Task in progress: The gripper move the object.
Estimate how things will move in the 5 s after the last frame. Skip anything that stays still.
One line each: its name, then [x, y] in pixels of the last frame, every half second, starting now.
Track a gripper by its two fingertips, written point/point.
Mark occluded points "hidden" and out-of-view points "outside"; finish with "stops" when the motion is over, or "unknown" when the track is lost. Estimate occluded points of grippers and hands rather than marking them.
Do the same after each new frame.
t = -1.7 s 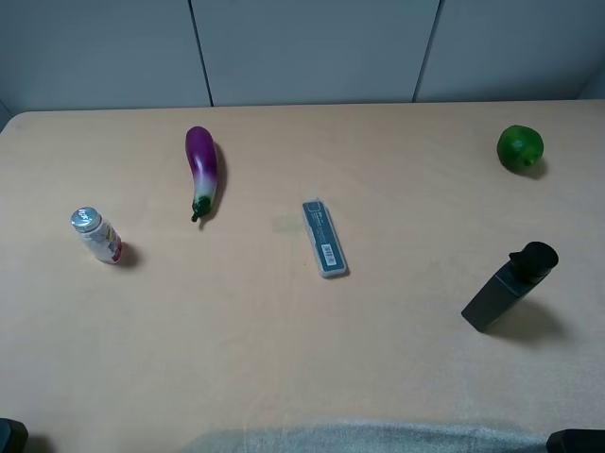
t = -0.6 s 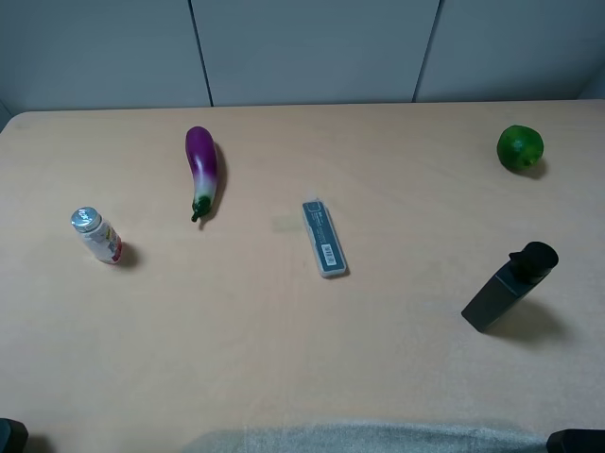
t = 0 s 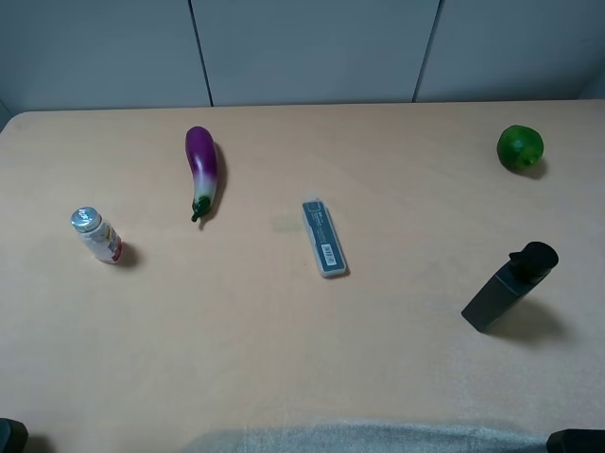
black robot gripper: outside outside outside outside [556, 100]/[603, 104] [545, 102]/[603, 105] [530, 108]/[598, 112] [513, 127]/[573, 133] [502, 136]/[558, 141] [495, 147]/[548, 152] [494, 150]/[546, 156]

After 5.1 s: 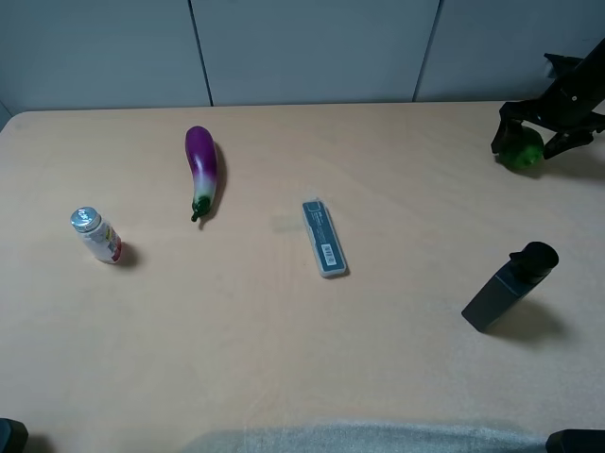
green lime: [520, 148] [525, 149] [529, 140] [536, 133] [512, 121] [481, 107] [435, 100] [367, 103] [325, 105] [305, 105] [287, 96]
black robot gripper: [494, 151]/[545, 157] [500, 153]/[546, 153] [503, 145]/[551, 143] [508, 138]/[557, 136] [483, 127]/[534, 122] [452, 115]/[503, 107] [406, 110]/[458, 99] [339, 115]/[389, 104] [298, 117]/[347, 107] [277, 115]/[326, 107] [260, 105]/[308, 98]

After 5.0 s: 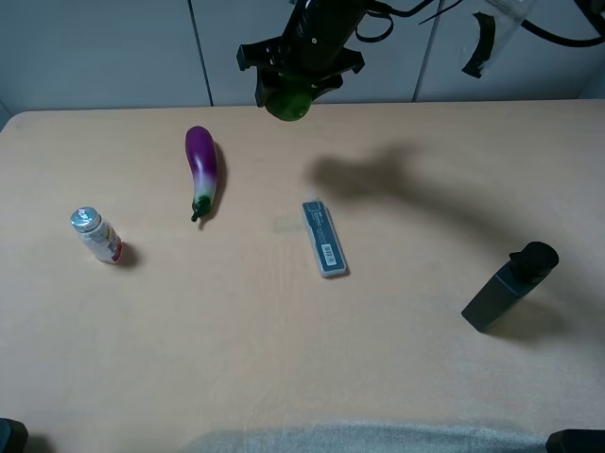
green lime: [287, 96] [249, 105] [242, 120] [250, 143] [252, 151] [252, 151] [248, 150] stops
black robot gripper: [260, 105]/[308, 98] [224, 115]/[269, 105] [218, 130]/[260, 120] [228, 154]/[267, 142] [232, 163]/[270, 149] [231, 164]/[271, 149] [224, 162]/[277, 145] [227, 140]/[282, 119] [229, 112]/[285, 89] [226, 64]/[290, 41] [257, 43]/[325, 12]

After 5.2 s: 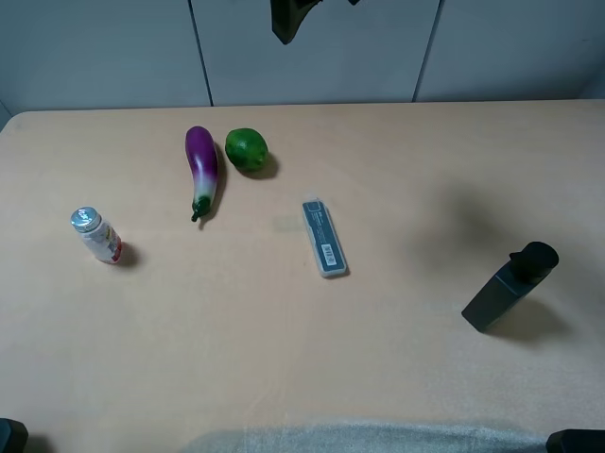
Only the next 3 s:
black robot gripper: [285, 42]/[354, 4] [385, 60]/[459, 0] [478, 68]/[584, 21] [550, 151]/[603, 109] outside outside outside

